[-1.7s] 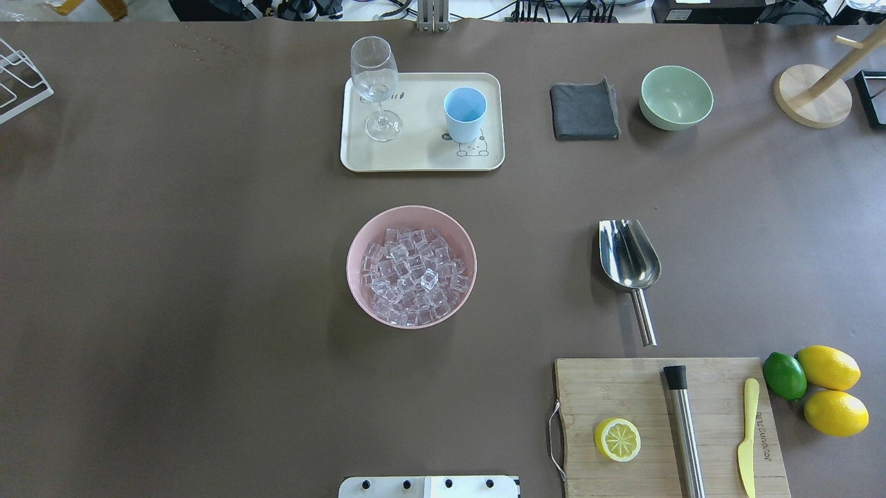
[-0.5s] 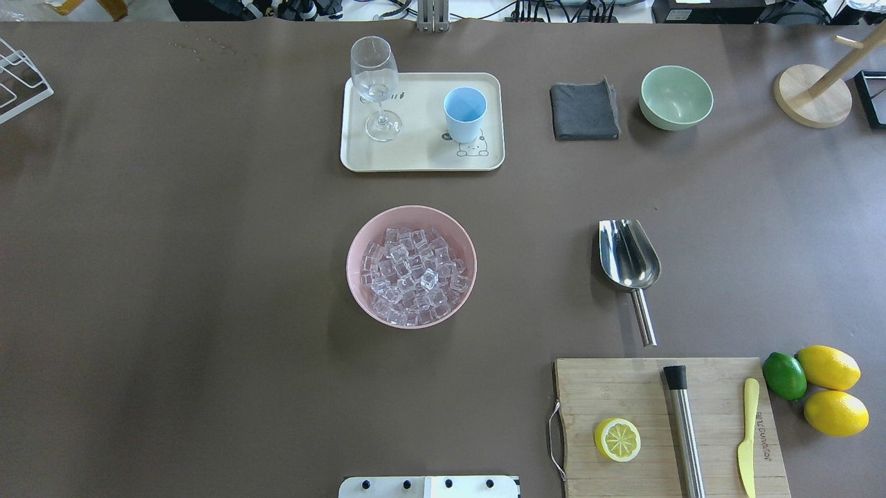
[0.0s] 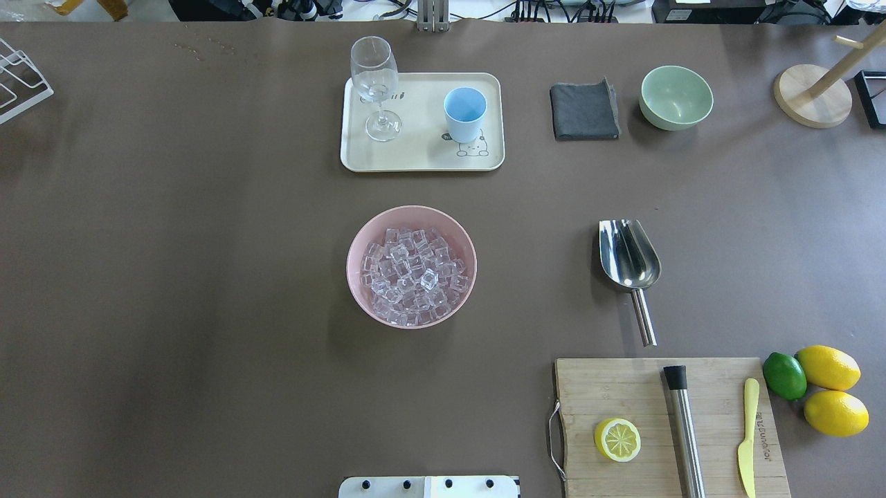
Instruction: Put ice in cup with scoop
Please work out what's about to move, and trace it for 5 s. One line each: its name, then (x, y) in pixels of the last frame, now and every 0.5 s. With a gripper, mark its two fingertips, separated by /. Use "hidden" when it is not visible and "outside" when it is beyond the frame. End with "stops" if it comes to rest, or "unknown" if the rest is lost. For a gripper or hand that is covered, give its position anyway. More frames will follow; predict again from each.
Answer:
robot's left gripper: outside outside outside outside/(24, 198) (108, 154)/(118, 198) (175, 178)/(174, 227) (247, 204)/(243, 255) (291, 223)/(285, 272) (323, 229)/(318, 277) (341, 236)/(338, 285) (349, 245)/(345, 294)
robot's right gripper: outside outside outside (803, 208)/(863, 210) (690, 260)/(746, 262) (639, 313)/(695, 314) (625, 330)/(679, 329) (621, 334)/(669, 334) (624, 335)/(660, 335) (622, 334)/(651, 333) (624, 335)/(653, 334)

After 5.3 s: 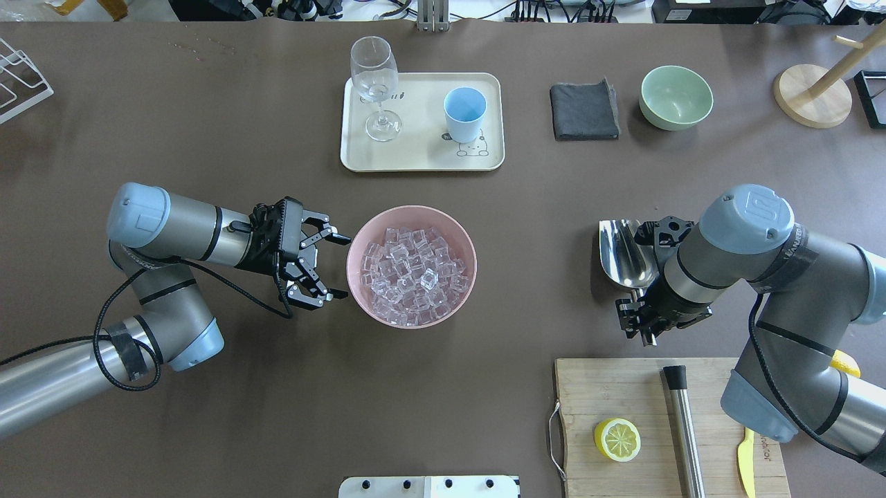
metal scoop: (631, 268) (631, 268) (640, 244) (652, 208) (659, 181) (632, 185) (601, 200) (585, 218) (568, 251) (556, 278) (552, 289)
robot's right gripper: (625, 335)/(652, 334) (631, 334)/(643, 333) (632, 329)/(644, 328) (668, 282)/(679, 278) (694, 247)/(704, 240) (677, 247)/(685, 239) (656, 264)/(664, 254) (646, 272)/(654, 262) (630, 287)/(637, 274) (643, 333)/(651, 319) (612, 334)/(620, 320)

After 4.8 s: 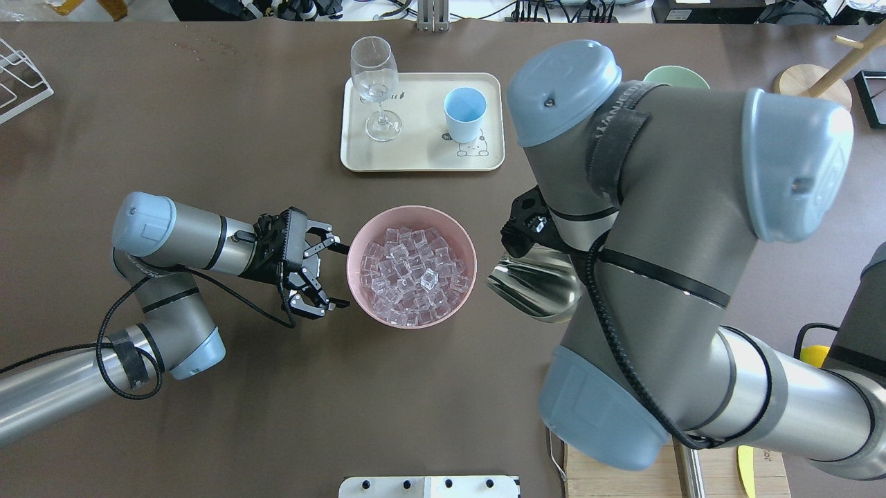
robot's right gripper: (635, 341)/(643, 328) (574, 325)/(583, 312) (537, 329)/(546, 316) (528, 332)/(537, 319) (537, 332)/(546, 320) (536, 335)/(545, 322) (528, 333)/(537, 321) (521, 329)/(529, 317) (511, 323)/(518, 311) (508, 319)/(515, 308) (507, 317)/(514, 305)

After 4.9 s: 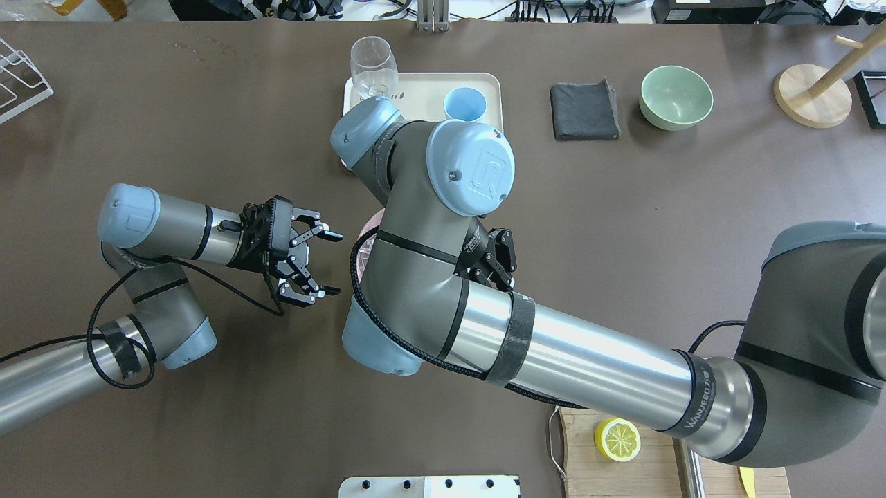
metal scoop: hidden hidden hidden hidden (443, 292) (442, 293) (442, 294) (441, 294) (438, 292) (438, 286) (446, 262)
small cluster of clear ice cubes: hidden hidden (391, 282) (388, 280) (386, 278) (384, 280) (384, 281) (387, 282) (391, 284) (399, 281) (425, 260)
clear ice cube: hidden hidden (368, 277) (355, 279) (346, 284) (347, 292) stops
robot's right gripper: (506, 317)/(513, 305) (517, 327)/(523, 315) (517, 325)/(522, 313) (516, 321)/(520, 308) (510, 314)/(514, 302) (511, 314)/(514, 302) (513, 317)/(515, 305) (511, 323)/(512, 311) (509, 324)/(509, 312) (507, 313)/(507, 301) (509, 295)/(509, 284)

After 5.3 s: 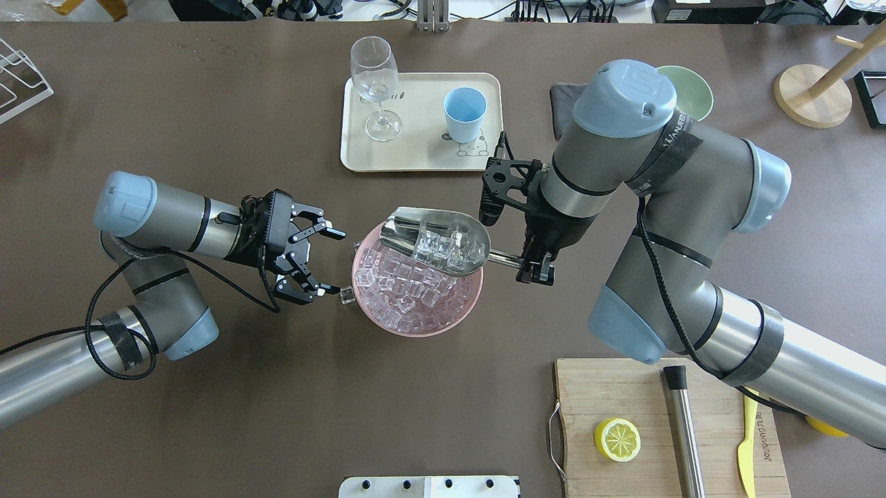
metal scoop: (451, 245) (481, 220) (498, 188) (505, 157) (504, 135) (502, 124) (501, 130) (499, 133) (496, 136) (496, 137) (513, 145)
small cluster of clear ice cubes: (443, 246) (471, 222) (490, 186) (495, 152) (491, 126) (485, 112) (479, 116) hidden hidden hidden hidden
robot's left gripper: (345, 241)/(339, 291) (324, 225)/(320, 274) (240, 193)/(237, 241) (121, 173)/(128, 212) (51, 176)/(68, 208) outside/(1, 192) outside outside outside outside outside
robot's right gripper: (522, 281)/(523, 270) (549, 268)/(553, 259) (551, 251)/(559, 243) (545, 209)/(555, 204) (538, 176)/(549, 172) (533, 170)/(544, 167) (527, 174)/(539, 171) (523, 178)/(535, 175) (522, 180)/(534, 177) (522, 181)/(534, 178) (533, 189)/(545, 186)

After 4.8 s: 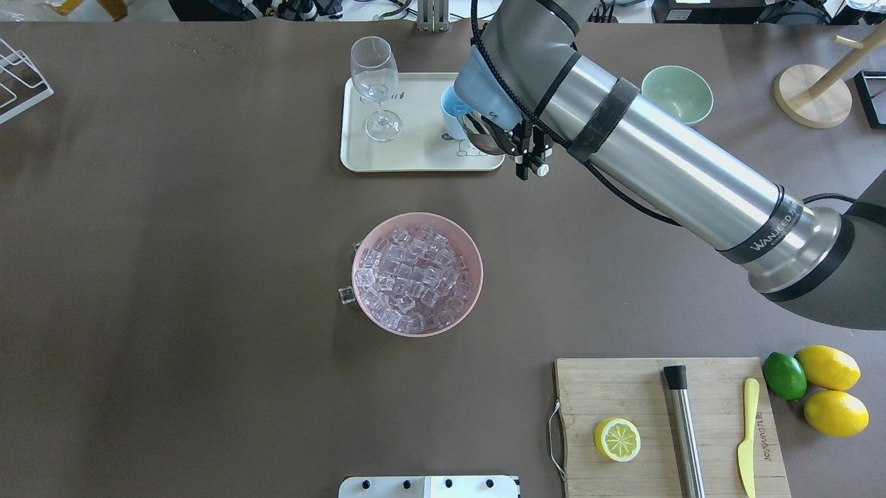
metal scoop: (496, 137) (549, 159) (630, 189) (695, 214) (663, 248) (651, 254) (647, 253) stops
robot's right gripper: (522, 181)/(535, 178) (585, 220)/(596, 216) (674, 263)/(688, 260) (704, 287)/(717, 286) (665, 318)/(677, 318) (654, 319)/(666, 319) (648, 317)/(659, 317) (645, 319)/(658, 319) (629, 317)/(672, 316) (637, 300)/(689, 299) (706, 262)/(758, 252)

